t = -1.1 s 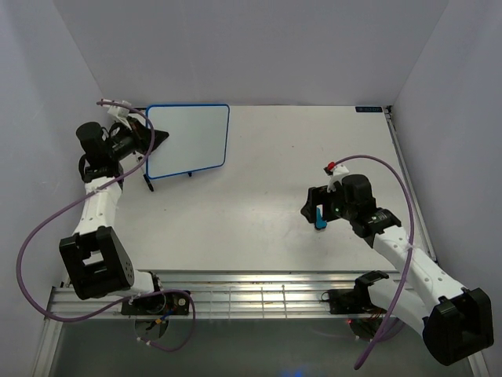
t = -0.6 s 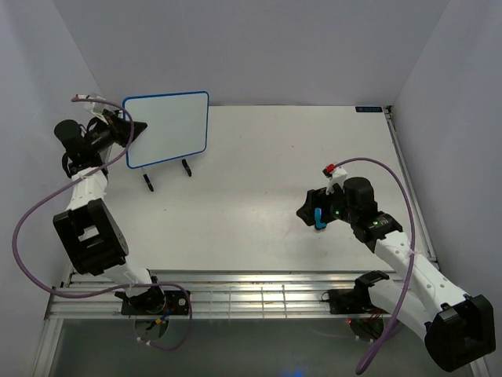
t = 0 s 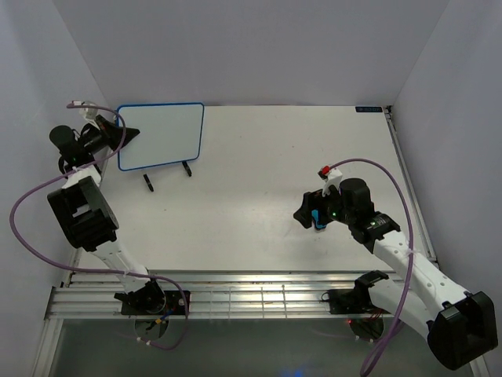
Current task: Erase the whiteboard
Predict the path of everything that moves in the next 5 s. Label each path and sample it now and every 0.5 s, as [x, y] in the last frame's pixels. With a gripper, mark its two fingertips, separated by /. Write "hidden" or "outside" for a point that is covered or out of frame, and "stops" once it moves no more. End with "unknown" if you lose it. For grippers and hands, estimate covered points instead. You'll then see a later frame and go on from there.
blue-framed whiteboard: [160, 134] [157, 138] [159, 141] [160, 144] [157, 146] [156, 144] [155, 146] [150, 147] [146, 149] stops
robot's left gripper: [137, 128]/[138, 129] [133, 132]/[134, 133] [133, 136]/[134, 137] [134, 146]/[134, 147] [131, 149]/[131, 149] [130, 147]/[130, 148] [132, 154]/[132, 154] [124, 158]/[125, 159] [112, 152]/[124, 159] [109, 153]/[124, 158] [91, 157]/[110, 157]

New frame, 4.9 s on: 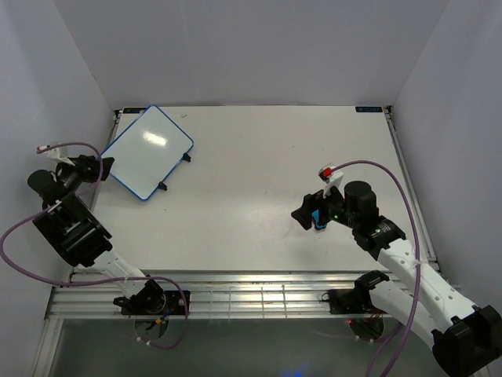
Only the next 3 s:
robot's left gripper: [94, 155]/[112, 157] [87, 131]/[109, 121] [137, 188]/[162, 182] [149, 184]/[177, 187] [141, 189]/[169, 189] [140, 189]/[169, 188] unknown
robot's right gripper: [292, 213]/[310, 202] [295, 211]/[314, 201] [326, 185]/[354, 181] [351, 198]/[382, 196] [354, 200]/[385, 200] [356, 200]/[387, 200] unknown

